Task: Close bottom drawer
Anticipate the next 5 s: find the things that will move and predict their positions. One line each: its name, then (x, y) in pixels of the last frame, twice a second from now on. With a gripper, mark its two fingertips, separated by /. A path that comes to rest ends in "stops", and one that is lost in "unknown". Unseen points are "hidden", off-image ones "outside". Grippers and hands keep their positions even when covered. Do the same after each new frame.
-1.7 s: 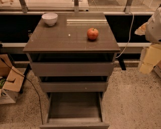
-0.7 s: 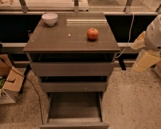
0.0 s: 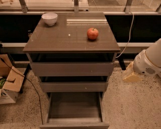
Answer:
robot gripper with yellow fingers: (123, 74)/(123, 80) (120, 80)/(120, 86) (116, 87)/(116, 92) (113, 96)/(113, 101) (110, 102)/(110, 106) (107, 106)/(107, 110) (102, 111)/(102, 115) (98, 115)/(99, 118) (97, 118)/(97, 121) (96, 121)/(97, 124) (96, 123)/(96, 126)

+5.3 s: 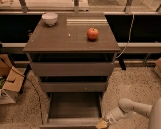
robot gripper with yellow fingers: (96, 124)/(96, 127) (94, 124)/(95, 127) (93, 124)/(93, 126) (91, 123)/(92, 125) (91, 122)/(91, 125) (91, 123)/(91, 125) (91, 123)/(91, 125) (91, 123)/(91, 125) (91, 123)/(91, 126) (91, 123)/(91, 126) (91, 122)/(91, 127)

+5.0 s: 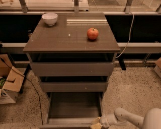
robot gripper with yellow fingers: (91, 122)/(91, 127) (93, 119)/(93, 128) (96, 115)/(96, 128) (94, 118)/(95, 128) (93, 122)/(93, 127) (95, 123)/(94, 127) (96, 124)/(95, 126) (97, 124)/(96, 126) (97, 123)/(97, 125) (97, 123)/(97, 125) (99, 124)/(99, 126)

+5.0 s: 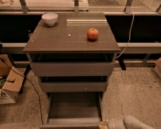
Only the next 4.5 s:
grey drawer: (75, 110) (75, 110) (74, 110) (75, 108) (74, 106) (75, 105) (75, 102) (74, 99) (74, 98) (74, 96)
robot gripper with yellow fingers: (99, 124)/(99, 126) (99, 125)/(99, 127) (99, 126)/(99, 128) (98, 125)/(98, 127) (96, 123)/(97, 125) (94, 121)/(94, 123) (91, 117)/(91, 119) (88, 113)/(88, 115) (86, 110)/(86, 112) (85, 108)/(85, 111)

